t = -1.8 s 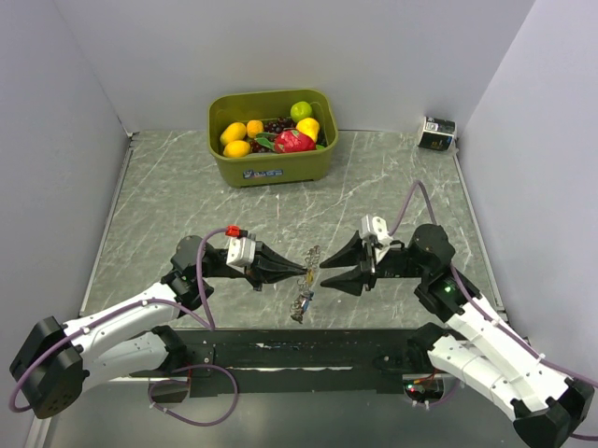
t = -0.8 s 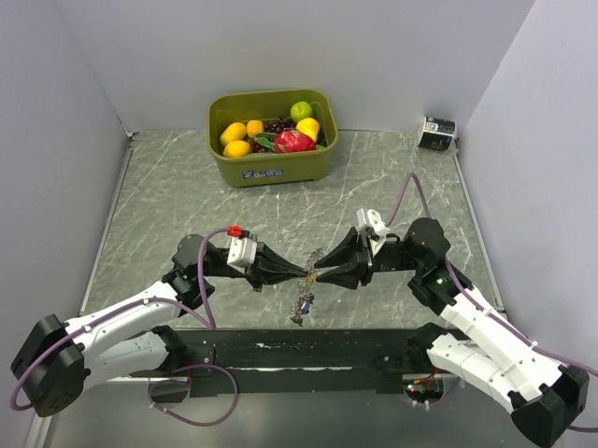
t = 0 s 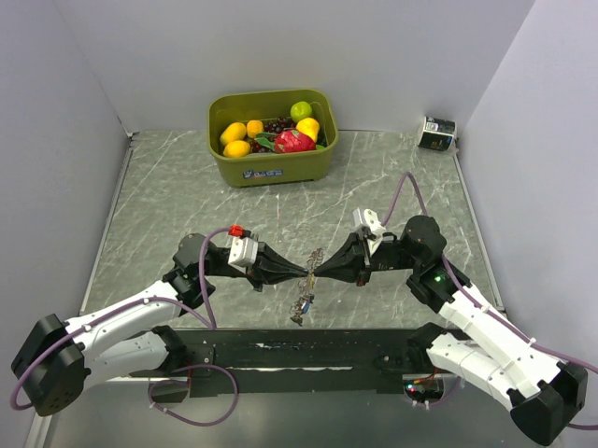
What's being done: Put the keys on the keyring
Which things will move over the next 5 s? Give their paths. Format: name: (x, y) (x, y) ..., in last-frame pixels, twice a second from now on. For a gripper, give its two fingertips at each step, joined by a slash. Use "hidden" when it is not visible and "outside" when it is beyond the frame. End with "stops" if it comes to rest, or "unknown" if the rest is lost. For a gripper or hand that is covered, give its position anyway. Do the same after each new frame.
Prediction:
robot's left gripper: (307, 273)/(307, 273) (307, 273)/(307, 273) (307, 272)/(307, 272) (307, 272)/(307, 272) (306, 269)/(306, 269) (306, 269)/(306, 269) (307, 269)/(307, 269) (307, 269)/(307, 269) (308, 269)/(308, 269) (307, 271)/(307, 271) (306, 248)/(306, 265)
robot's right gripper: (314, 271)/(314, 271) (314, 271)/(314, 271) (315, 272)/(315, 272) (313, 271)/(313, 271) (317, 272)/(317, 264) (318, 278)/(318, 257) (313, 274)/(313, 260) (317, 276)/(317, 256) (310, 277)/(309, 261) (308, 267)/(308, 267) (307, 262)/(307, 262)

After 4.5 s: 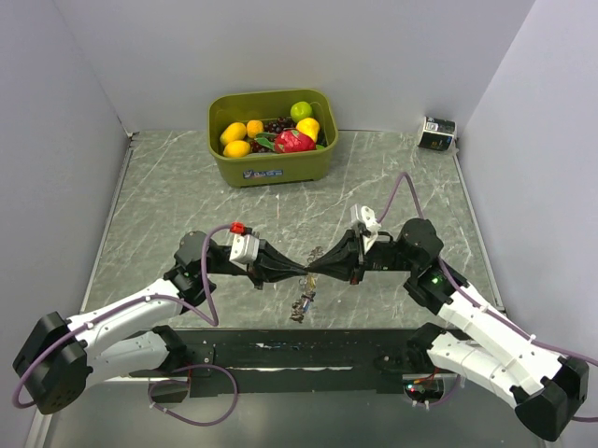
large metal keyring with keys: (307, 282) (308, 280) (309, 281) (308, 278) (309, 280) (309, 278) (311, 271) (310, 269) stops
key with yellow tag: (310, 281) (311, 276) (311, 278) (311, 277) (311, 276) (311, 274) (312, 268) stops
robot's left gripper: (308, 271)/(308, 271) (307, 256)/(307, 268) (305, 243)/(305, 263) (309, 262)/(308, 273) (311, 268)/(311, 268) (311, 266)/(311, 266) (311, 257)/(311, 257) (311, 256)/(311, 256) (308, 257)/(308, 257) stops
robot's right gripper: (308, 267)/(308, 267) (307, 261)/(307, 261) (309, 265)/(309, 265) (310, 265)/(310, 265) (310, 265)/(310, 265) (311, 264)/(315, 249) (313, 263)/(319, 247) (316, 256)/(316, 256) (314, 257)/(314, 257) (314, 261)/(314, 261) (318, 267)/(321, 260)

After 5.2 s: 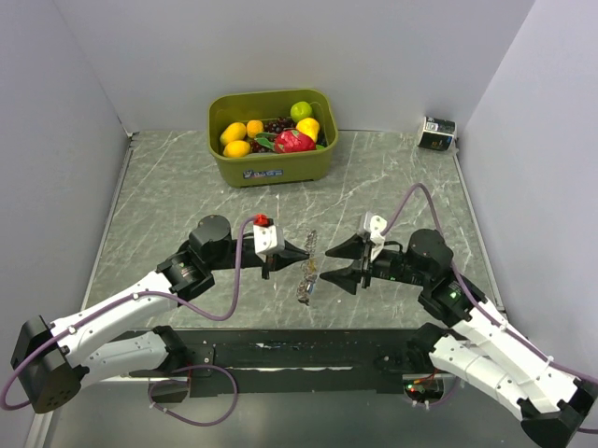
large metal keyring with keys: (308, 266) (309, 274) (305, 272) (302, 273) (302, 276) (305, 280) (308, 285) stops
key with yellow tag: (311, 267) (312, 268) (312, 267) (312, 268) (311, 273) (311, 281) (313, 288) stops
robot's left gripper: (308, 256)/(308, 256) (310, 262)/(310, 262) (309, 263)/(309, 263) (309, 263)/(309, 263) (309, 268)/(309, 268) (310, 270)/(310, 270) (311, 271)/(311, 271) (311, 272)/(311, 272) (310, 273)/(310, 273) (308, 270)/(307, 275) (307, 261)/(304, 278)
robot's right gripper: (318, 274)/(324, 253) (313, 268)/(316, 257) (314, 262)/(314, 262) (313, 264)/(313, 264) (309, 269)/(309, 265) (311, 271)/(314, 257) (320, 278)/(324, 256) (316, 284)/(316, 269) (311, 276)/(311, 271) stops

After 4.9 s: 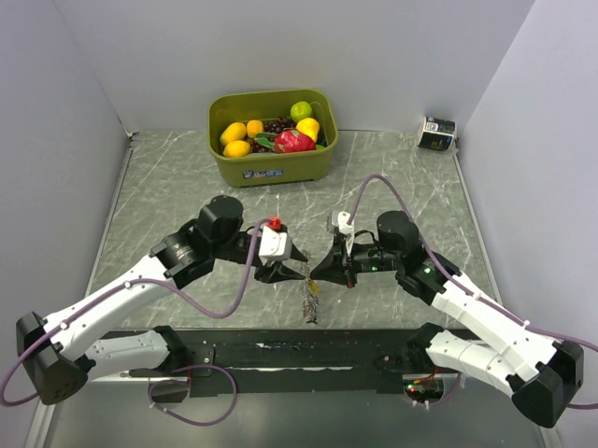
large metal keyring with keys: (308, 287) (307, 288) (306, 287) (306, 285) (303, 282) (308, 272) (308, 270) (310, 273) (308, 272) (306, 273) (307, 277)
key with yellow tag: (314, 287) (314, 287) (314, 285) (313, 284) (310, 281) (313, 271) (313, 269) (316, 268) (316, 264) (314, 270) (312, 277)
robot's left gripper: (307, 261)/(304, 278) (306, 267)/(304, 278) (307, 271)/(306, 273) (308, 270)/(308, 270) (306, 268)/(306, 268) (305, 258)/(305, 258) (307, 256)/(307, 256) (310, 260)/(310, 260) (310, 260)/(310, 260) (309, 260)/(309, 260) (307, 263)/(307, 263)
robot's right gripper: (310, 274)/(310, 274) (309, 275)/(309, 275) (309, 274)/(309, 274) (311, 273)/(311, 273) (313, 269)/(315, 260) (317, 271)/(323, 252) (315, 273)/(322, 250) (316, 267)/(320, 254) (316, 264)/(317, 262) (316, 268)/(316, 268) (321, 279)/(326, 257)

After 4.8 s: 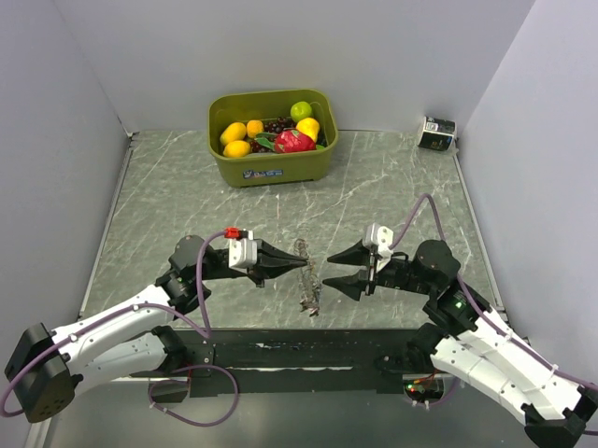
large metal keyring with keys: (306, 275) (308, 279) (305, 281) (308, 282) (310, 282) (312, 284) (311, 282) (308, 278) (311, 270) (313, 268) (331, 255)
key with yellow tag: (312, 276) (312, 277) (311, 278) (314, 275) (317, 278) (316, 280) (314, 279) (312, 276) (312, 268) (316, 263) (334, 251)
robot's left gripper: (307, 262)/(307, 262) (307, 265)/(307, 265) (308, 268)/(308, 268) (311, 268)/(311, 268) (312, 268)/(312, 268) (311, 271)/(311, 272) (312, 271)/(312, 271) (309, 266)/(309, 266) (309, 255)/(309, 255) (312, 252)/(312, 252) (328, 243)/(328, 243)
robot's right gripper: (321, 279)/(326, 258) (321, 279)/(325, 259) (314, 273)/(316, 263) (313, 272)/(313, 270) (313, 271)/(313, 271) (313, 274)/(313, 274) (314, 274)/(315, 273) (315, 273)/(323, 245) (317, 274)/(328, 240) (317, 271)/(330, 238) (321, 266)/(337, 234)

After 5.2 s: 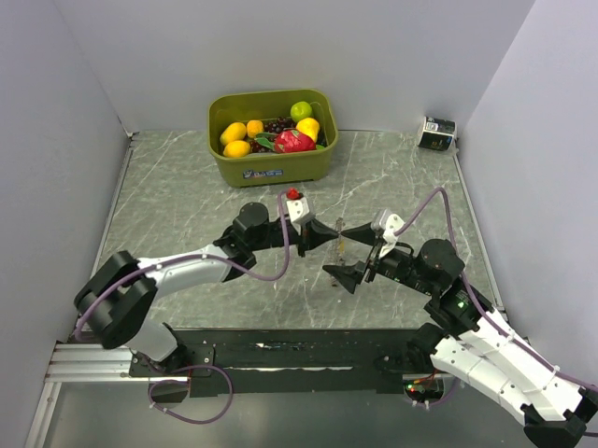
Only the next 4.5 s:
large metal keyring with keys: (338, 249) (347, 242) (343, 250) (339, 255) (331, 259) (320, 266) (317, 269) stops
key with yellow tag: (341, 246) (349, 246) (343, 257) (339, 262) (330, 267) (318, 273) (311, 277) stops
robot's left gripper: (338, 235)/(338, 235) (345, 238)/(345, 238) (333, 257)/(333, 257) (328, 260)/(328, 260) (318, 266)/(318, 266) (304, 272)/(304, 272) (292, 266)/(301, 278) (289, 251)/(306, 272) (291, 244)/(309, 266) (284, 241)/(303, 262)

